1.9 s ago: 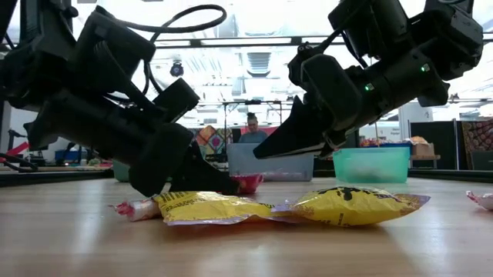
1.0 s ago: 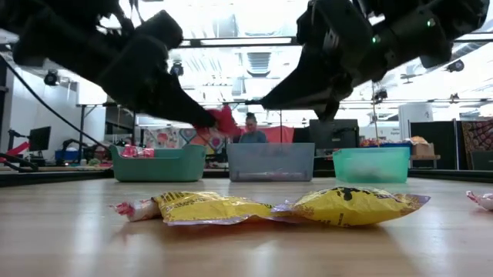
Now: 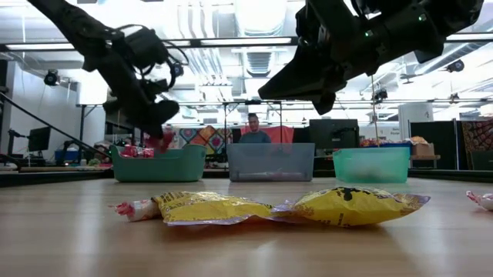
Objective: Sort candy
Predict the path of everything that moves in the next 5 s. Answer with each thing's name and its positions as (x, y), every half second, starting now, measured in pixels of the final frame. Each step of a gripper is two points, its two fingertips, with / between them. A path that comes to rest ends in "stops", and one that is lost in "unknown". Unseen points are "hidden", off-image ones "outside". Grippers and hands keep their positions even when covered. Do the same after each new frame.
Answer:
pink candy packet: (159, 142) (168, 159) stops
robot's left gripper: (157, 136)/(160, 136) (162, 132)/(170, 133) (177, 111)/(183, 107) (180, 96)/(184, 87) (173, 55)/(172, 46) (139, 54)/(130, 43) (121, 33)/(109, 23) (122, 21)/(111, 12) (121, 11)/(115, 3) (121, 34)/(114, 26) (125, 52)/(120, 44)
robot's right gripper: (260, 95)/(260, 95) (259, 99)/(259, 99) (259, 99)/(259, 100) (253, 87)/(253, 87) (268, 96)/(268, 96) (399, 58)/(399, 59) outside outside outside outside outside

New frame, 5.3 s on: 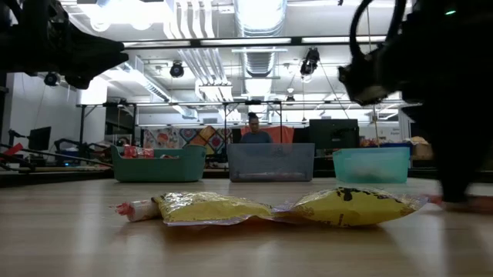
red and white candy roll: (464, 203) (322, 96) (267, 109) (252, 144) (258, 174) stops
yellow snack bag: (354, 206) (354, 206) (354, 206) (354, 206) (354, 206) (354, 206) (354, 206) (354, 206) (354, 206) (343, 201) (333, 191)
robot's left gripper: (126, 56)/(123, 48) (127, 59)/(124, 51) (129, 66)/(126, 57) (129, 65)/(126, 56) (129, 67)/(126, 54) (133, 91)/(132, 75) (137, 90)/(137, 73) (151, 80)/(150, 63) (150, 86)/(148, 69) (158, 72)/(155, 55) (160, 75)/(158, 58)
robot's right gripper: (456, 201)/(456, 201) (311, 91)/(311, 91) (234, 75)/(234, 75) (243, 121)/(244, 122) (240, 121)/(247, 124) (243, 89)/(248, 99) (319, 92)/(311, 107) (359, 82)/(340, 95) (344, 134)/(342, 147) (331, 200)/(328, 195) (321, 230)/(320, 228)

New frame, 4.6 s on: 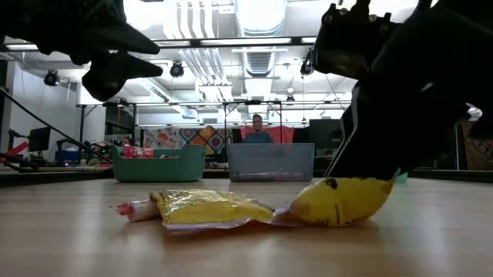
yellow snack bag: (340, 200) (331, 189) (333, 129) (348, 105) (349, 142) (362, 165) stops
red and white candy roll: (145, 209) (145, 209) (145, 209) (145, 209) (145, 209) (145, 209) (145, 210) (145, 211) (153, 184) (168, 139) (182, 93)
robot's left gripper: (159, 71)/(157, 54) (160, 75)/(158, 59) (161, 76)/(159, 59) (163, 71)/(161, 54) (164, 73)/(162, 57) (137, 98)/(132, 75) (130, 185)/(117, 178) (150, 220)/(146, 221) (141, 227)/(140, 229) (128, 195)/(127, 195) (149, 97)/(149, 97)
robot's right gripper: (327, 211)/(325, 204) (317, 224)/(317, 223) (316, 127)/(316, 127) (346, 99)/(346, 99) (353, 128)/(357, 127) (332, 108)/(342, 111) (333, 93)/(341, 99) (334, 96)/(342, 102) (327, 99)/(335, 105) (311, 101)/(316, 108) (232, 97)/(234, 107)

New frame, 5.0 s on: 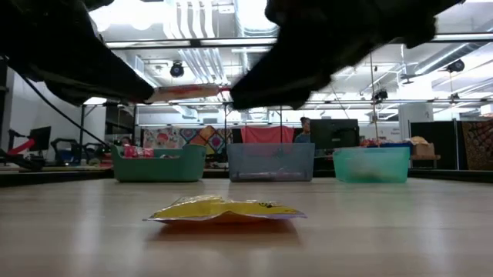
red and white candy roll: (182, 93) (183, 89) (183, 86) (193, 102) (227, 111) (246, 119) (263, 139) (262, 158) (263, 172) stops
robot's left gripper: (149, 97)/(149, 97) (160, 93)/(160, 93) (160, 91)/(160, 90) (160, 93)/(157, 85) (144, 85)/(138, 76) (138, 92)/(131, 88) (138, 80)/(137, 80) (144, 34)/(144, 34) (151, 31)/(151, 31) (138, 77)/(138, 77) (140, 94)/(140, 94)
robot's right gripper: (232, 97)/(234, 107) (196, 87)/(200, 98) (199, 90)/(199, 92) (212, 101)/(213, 103) (245, 111)/(246, 111) (254, 116)/(255, 116) (269, 137)/(271, 137) (262, 142)/(264, 143) (263, 132)/(266, 133) (284, 98)/(283, 102) (314, 79)/(311, 83)

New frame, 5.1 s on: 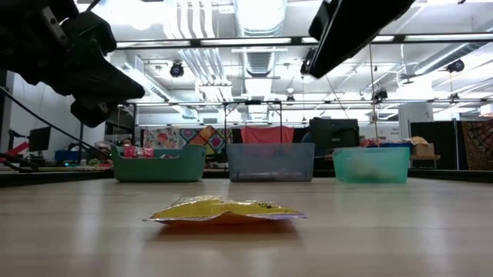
yellow snack bag: (225, 211) (225, 211) (225, 211) (225, 211) (220, 206) (210, 197) (200, 187) (123, 96) hidden hidden (267, 41)
robot's left gripper: (141, 93)/(141, 93) (143, 86)/(143, 86) (143, 86)/(143, 86) (144, 85)/(144, 85) (146, 86)/(146, 86) (148, 82)/(148, 82) (150, 76)/(150, 76) (124, 5)/outside outside outside outside
robot's right gripper: (319, 73)/(315, 78) (297, 46)/(293, 56) (290, 75)/(287, 82) (246, 40)/(246, 62) (221, 146)/(228, 149) (227, 214)/(234, 200) (231, 216)/(232, 215) (135, 57)/(135, 57) outside outside (261, 23)/(261, 24)

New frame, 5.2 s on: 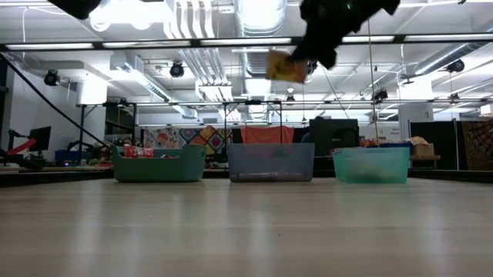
yellow snack bag: (287, 67) (303, 77) (314, 84) (310, 78) (336, 105) (367, 146) (367, 151) (368, 156) (368, 160) stops
robot's left gripper: outside outside (127, 12)/(127, 12) (99, 22)/(99, 22) (104, 35)/(104, 35) (105, 35)/(105, 35) (109, 45)/(109, 45) (101, 40)/(101, 40) (88, 24)/(88, 24) (94, 39)/(94, 39) (114, 67)/(114, 67)
robot's right gripper: (287, 58)/(287, 58) (313, 83)/(313, 83) (317, 78)/(317, 78) (312, 72)/(312, 72) (333, 95)/(333, 95) (361, 133)/(363, 135) (343, 128)/(351, 134) (321, 85)/(324, 92) (325, 71)/(323, 77) (350, 71)/(347, 75) (367, 86)/(364, 88)

